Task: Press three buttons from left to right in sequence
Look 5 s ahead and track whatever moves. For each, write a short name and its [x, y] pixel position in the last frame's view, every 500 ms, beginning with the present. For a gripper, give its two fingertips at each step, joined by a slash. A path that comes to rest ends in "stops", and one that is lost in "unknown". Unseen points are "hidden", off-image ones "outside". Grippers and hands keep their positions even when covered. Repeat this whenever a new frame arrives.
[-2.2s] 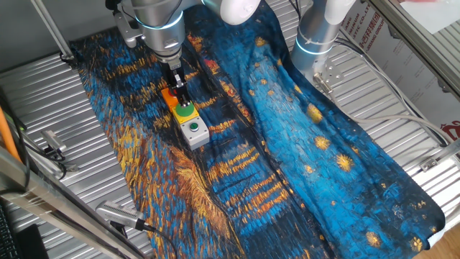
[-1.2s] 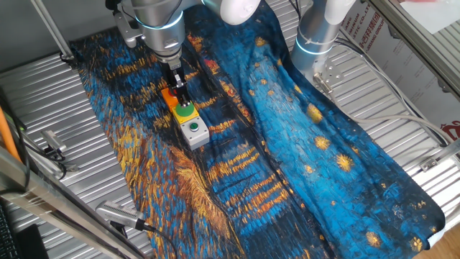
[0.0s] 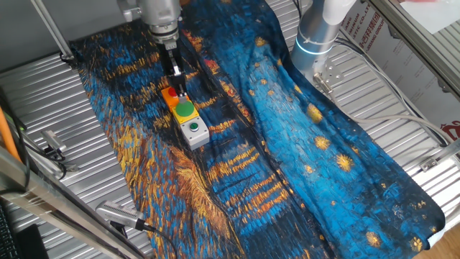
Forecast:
gripper: [182, 101]/[174, 87] [182, 99]/[175, 86] [179, 85]/[176, 80] [175, 74]/[175, 74] [163, 72]/[163, 72] [163, 74]/[163, 74] [165, 77]/[165, 77] [170, 82]/[170, 82] [169, 88]/[169, 88] [169, 93]/[169, 93] [169, 94]/[169, 94]

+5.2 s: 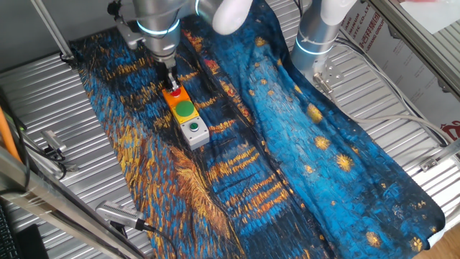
yellow box with green button: [185, 113] [185, 113] [185, 113] [185, 113] [185, 113] [186, 113] [186, 113] [198, 110] stops
gripper: [169, 90]/[169, 90] [170, 91]/[170, 91] [174, 103]/[174, 103] [177, 105]/[177, 105] [178, 109]/[178, 109] [178, 108]/[178, 108] [178, 110]/[178, 110] [179, 116]/[179, 116] [178, 105]/[178, 105] [177, 111]/[177, 111] [179, 117]/[179, 117]

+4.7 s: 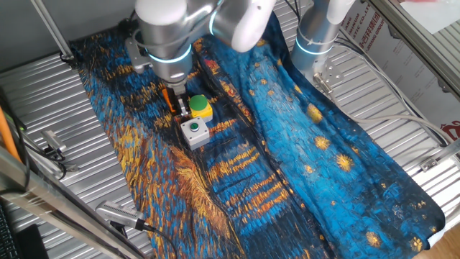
gripper: [180, 114]/[180, 114] [180, 116]/[180, 116] [180, 117]/[180, 117] [180, 116]/[180, 116] [180, 116]/[180, 116] [180, 116]/[180, 116] [180, 116]/[180, 116] [181, 117]/[181, 117] [186, 123]/[186, 123] [192, 125]/[192, 125] [193, 128]/[193, 128]

